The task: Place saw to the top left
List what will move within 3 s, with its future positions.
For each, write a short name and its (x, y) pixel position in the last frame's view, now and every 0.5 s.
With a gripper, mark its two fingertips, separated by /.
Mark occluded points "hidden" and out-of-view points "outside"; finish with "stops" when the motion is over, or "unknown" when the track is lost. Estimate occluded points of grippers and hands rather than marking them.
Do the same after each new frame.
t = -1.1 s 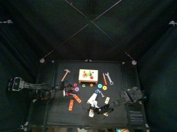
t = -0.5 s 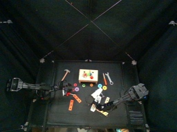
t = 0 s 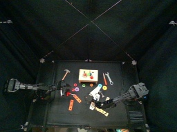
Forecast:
toy saw with white blade: (94, 92) (85, 87) (76, 83) (73, 80) (74, 77) stops
robot's left gripper: (72, 86)/(72, 91) (68, 81)/(69, 86) (64, 75)/(66, 79) (63, 74)/(65, 78) (61, 71)/(64, 75) stops
robot's right gripper: (88, 101)/(90, 97) (81, 97)/(82, 93) (73, 92)/(74, 89) (71, 87)/(72, 83) (71, 85)/(71, 82) (70, 84)/(71, 81) (69, 84)/(71, 79)

